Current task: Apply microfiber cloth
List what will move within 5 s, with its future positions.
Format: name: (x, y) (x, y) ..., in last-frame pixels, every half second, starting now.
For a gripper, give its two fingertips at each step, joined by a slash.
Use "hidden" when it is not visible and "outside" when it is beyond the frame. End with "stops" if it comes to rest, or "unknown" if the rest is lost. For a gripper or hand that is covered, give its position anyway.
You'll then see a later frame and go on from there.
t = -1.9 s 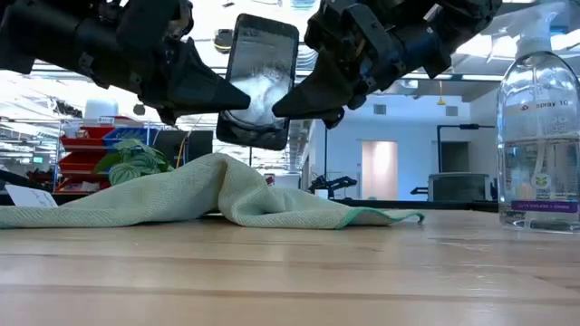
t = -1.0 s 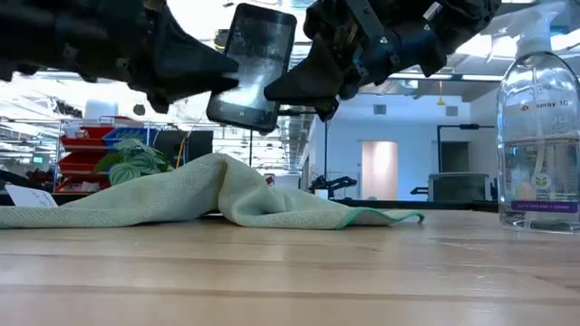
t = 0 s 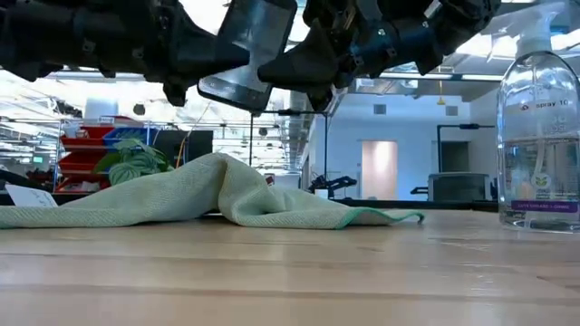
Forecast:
black smartphone: (249, 48) (239, 54) (196, 60) (150, 56) (135, 53) (144, 73) (163, 136) (174, 123) (181, 115) (187, 108) (188, 103)
green microfiber cloth: (208, 199) (208, 199) (208, 199) (208, 200) (215, 206) (279, 194) (308, 113) (263, 145) (275, 137) (282, 133) (269, 133)
left gripper: (250, 56)/(245, 60) (241, 63)/(236, 67) (200, 70)/(194, 75) (155, 64)/(149, 68) (140, 60)/(135, 64) (151, 78)/(146, 83) (172, 138)/(167, 142) (180, 124)/(175, 129) (188, 115)/(183, 120) (195, 107)/(189, 112) (195, 102)/(190, 107)
right gripper: (257, 72)/(263, 77) (264, 87)/(265, 97) (255, 131)/(257, 139) (210, 168)/(207, 165) (208, 189)/(195, 180) (266, 163)/(258, 158) (283, 50)/(274, 45) (213, 77)/(205, 72) (227, 69)/(218, 65) (231, 65)/(223, 60) (212, 67)/(205, 61)

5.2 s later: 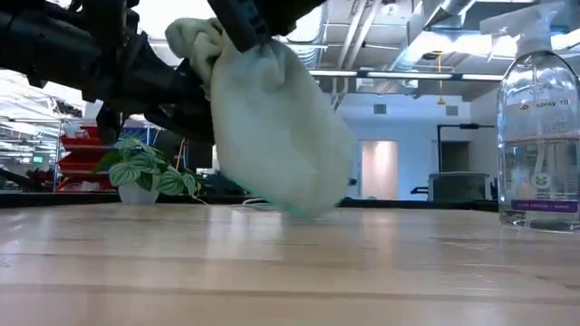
black smartphone: (190, 100) (193, 99) (200, 92) (191, 72) (181, 51) (175, 50) (170, 53) (165, 57) (168, 62) (182, 54) (201, 45)
green microfiber cloth: (272, 120) (279, 138) (372, 143) (376, 160) (380, 178) (352, 186) (317, 193) (281, 199) (268, 201) (258, 124) (265, 59)
left gripper: (198, 99)/(193, 104) (199, 100)/(194, 105) (205, 95)/(199, 101) (196, 75)/(191, 80) (188, 55)/(182, 60) (181, 54)/(175, 59) (175, 59)/(169, 64) (169, 63)/(163, 68) (173, 68)/(168, 72) (187, 58)/(181, 63) (204, 46)/(199, 51)
right gripper: (223, 56)/(216, 50) (223, 72)/(216, 66) (315, 107)/(306, 101) (333, 144)/(324, 139) (350, 181)/(341, 177) (358, 170)/(345, 164) (363, 147)/(346, 139) (368, 124)/(346, 113) (321, 160)/(316, 146) (254, 75)/(252, 65) (237, 15)/(232, 8)

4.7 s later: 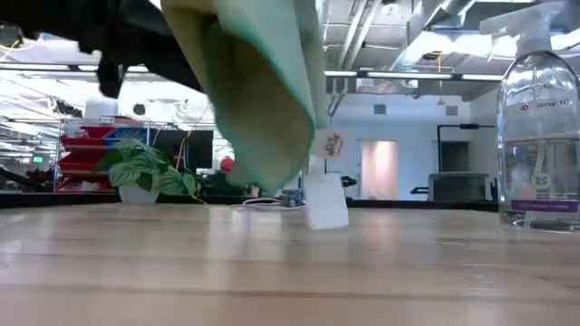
black smartphone: (190, 47) (208, 43) (212, 48) (204, 45) hidden hidden hidden (208, 5) (208, 5) (208, 5) (199, 2)
green microfiber cloth: (256, 72) (272, 50) (282, 56) (280, 70) (262, 85) (259, 106) (271, 131) (283, 156) (273, 161) (270, 179) (270, 183)
left gripper: (195, 50)/(189, 55) (210, 43)/(205, 49) (214, 47)/(209, 52) (206, 43)/(200, 48) (200, 30)/(195, 35) outside outside outside outside outside outside
right gripper: (222, 9)/(217, 3) (246, 18)/(241, 11) (252, 17)/(246, 10) (244, 17)/(238, 10) outside outside outside (311, 54)/(304, 47) (290, 59)/(284, 50) (271, 82)/(270, 61) outside

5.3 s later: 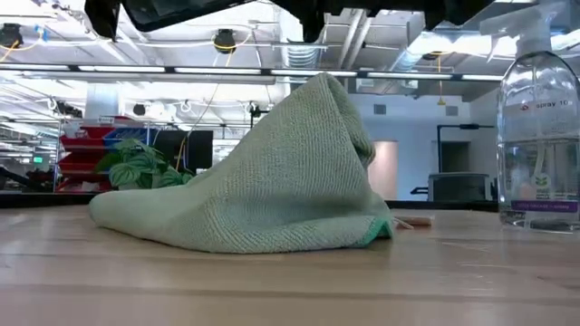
black smartphone: (192, 1) (214, 9) (256, 56) (237, 53) (237, 59) (226, 59) (200, 57) (174, 55) (163, 55) (163, 56) (172, 54)
green microfiber cloth: (270, 183) (270, 183) (270, 183) (270, 183) (270, 183) (271, 184) (273, 186) (276, 188) (276, 191) (264, 190) (258, 172)
left gripper: outside (194, 0)/(192, 13) (219, 22)/(222, 43) (237, 49)/(231, 53) (237, 66)/(232, 69) (232, 67)/(226, 71) (205, 63)/(199, 67) (178, 60)/(172, 64) (166, 60)/(161, 64) (166, 61)/(160, 65) (175, 55)/(170, 60)
right gripper: outside outside (278, 21)/(284, 24) (262, 14)/(266, 10) (261, 18)/(265, 2) (259, 33)/(262, 20) (252, 76)/(252, 65) (246, 119)/(242, 110) (274, 131)/(298, 132) (280, 137)/(309, 139) (263, 118)/(278, 117)

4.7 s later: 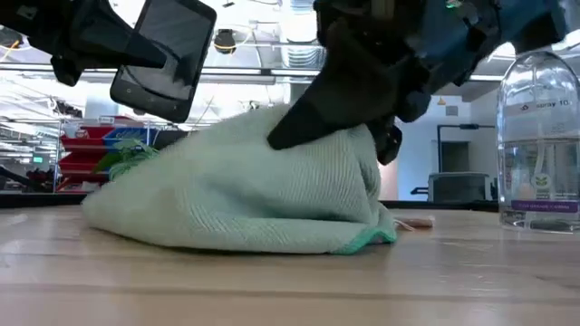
black smartphone: (163, 56) (178, 53) (193, 49) (208, 45) hidden hidden (210, 29) hidden hidden hidden hidden
green microfiber cloth: (256, 188) (259, 162) (261, 135) (263, 109) (229, 75) (238, 79) (257, 92) (245, 92) (213, 81) (217, 95) (225, 90)
left gripper: (166, 61)/(160, 65) (182, 51)/(176, 56) (197, 41)/(192, 47) (213, 32)/(208, 38) (213, 30)/(208, 37) (212, 25)/(207, 31) (211, 18)/(205, 24) (212, 14)/(207, 21) (216, 13)/(210, 19) (217, 13)/(212, 19) (220, 9)/(215, 15)
right gripper: (269, 143)/(290, 143) (259, 101)/(271, 99) (248, 60)/(251, 56) (237, 18)/(232, 12) (217, 11)/(212, 4) (229, 17)/(224, 11) (250, 28)/(244, 20) outside outside (231, 11)/(225, 5) (233, 15)/(226, 8)

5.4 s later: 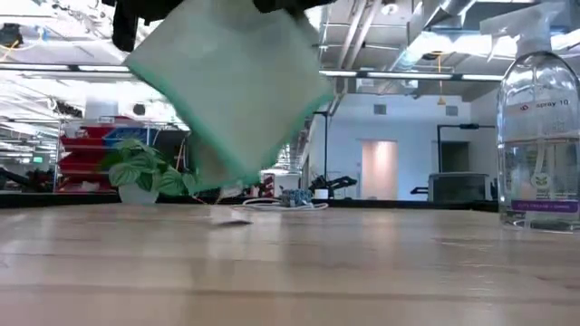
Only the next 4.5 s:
green microfiber cloth: (231, 86) (178, 97) (231, 104) (224, 88) (216, 71) (208, 54) (231, 99) (222, 59) (252, 54) (249, 27)
left gripper: (222, 5)/(217, 12) outside (222, 5)/(217, 11) outside outside outside outside outside outside (236, 5)/(230, 12)
right gripper: (234, 18)/(227, 11) (213, 15)/(207, 9) (245, 23)/(238, 15) outside outside outside outside outside outside outside

